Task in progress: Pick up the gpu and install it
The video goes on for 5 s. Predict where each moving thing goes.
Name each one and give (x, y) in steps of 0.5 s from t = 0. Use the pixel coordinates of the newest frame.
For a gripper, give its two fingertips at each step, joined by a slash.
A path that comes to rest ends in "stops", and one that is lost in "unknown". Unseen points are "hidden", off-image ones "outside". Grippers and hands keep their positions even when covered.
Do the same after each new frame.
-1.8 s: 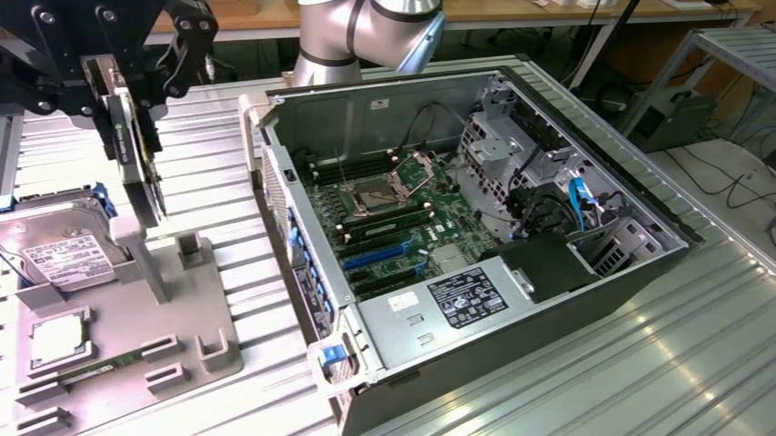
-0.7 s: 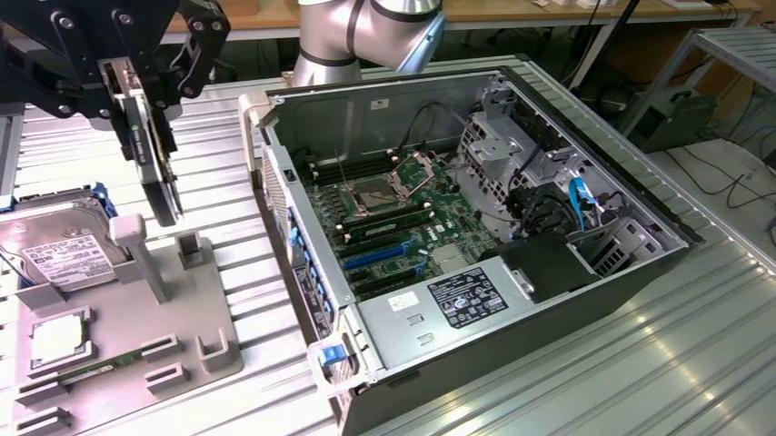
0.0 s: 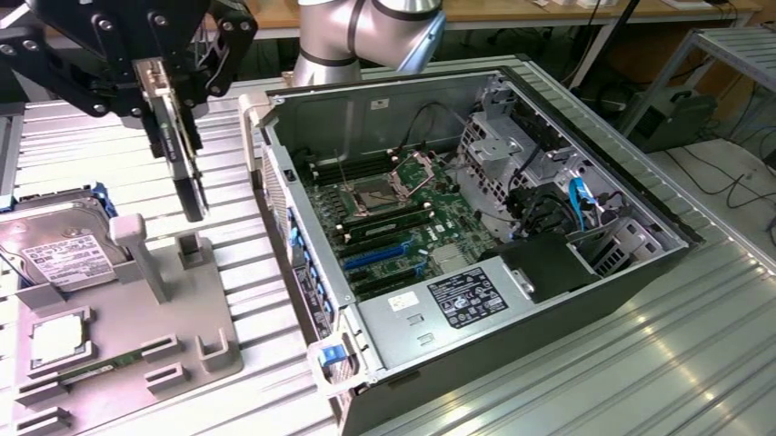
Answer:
graphics card: (177, 144) (195, 143) (212, 142) (229, 140) (246, 138) (263, 137) (277, 136) (291, 135) (306, 134) (320, 133) (335, 132)
gripper: (192, 143)/(165, 148) (209, 141)/(184, 147) (225, 140)/(201, 146) (240, 139)/(216, 144) (256, 137)/(233, 143) (269, 136)/(247, 141) (286, 134)/(265, 139) (297, 133)/(276, 139) (311, 132)/(290, 137) (323, 130)/(303, 136) (339, 128)/(320, 134)

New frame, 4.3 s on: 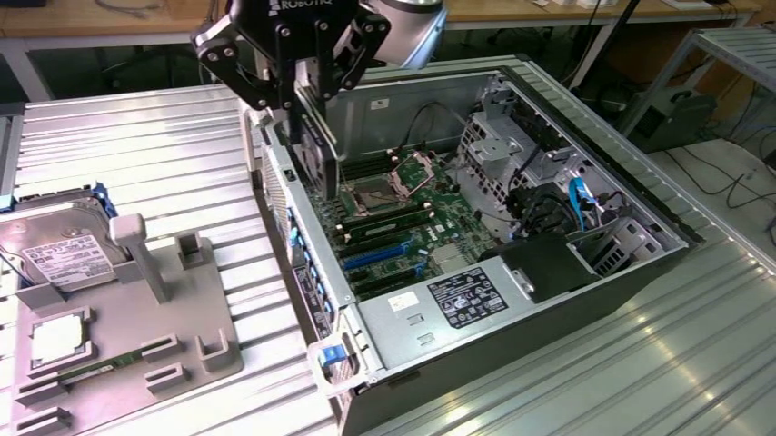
graphics card: (314, 133) (329, 132) (344, 131) (360, 130) (375, 128) (381, 127) (388, 126) (395, 126) (400, 125) (412, 123) (421, 122)
gripper: (318, 131)/(298, 136) (332, 129)/(312, 135) (350, 127)/(331, 132) (365, 126)/(346, 131) (377, 126)/(360, 130) (385, 127)/(367, 131) (394, 127)/(377, 130) (396, 127)/(379, 130) (404, 127)/(387, 130) (417, 126)/(400, 129) (424, 125)/(408, 128)

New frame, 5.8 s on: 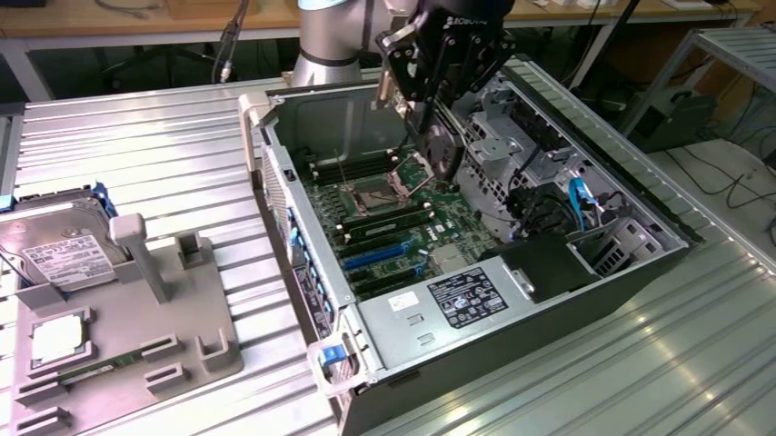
graphics card: (432, 121) (436, 121) (441, 120) (445, 119) stops
gripper: (439, 124)/(423, 126) (445, 123)/(430, 126) (456, 123)/(441, 125) stops

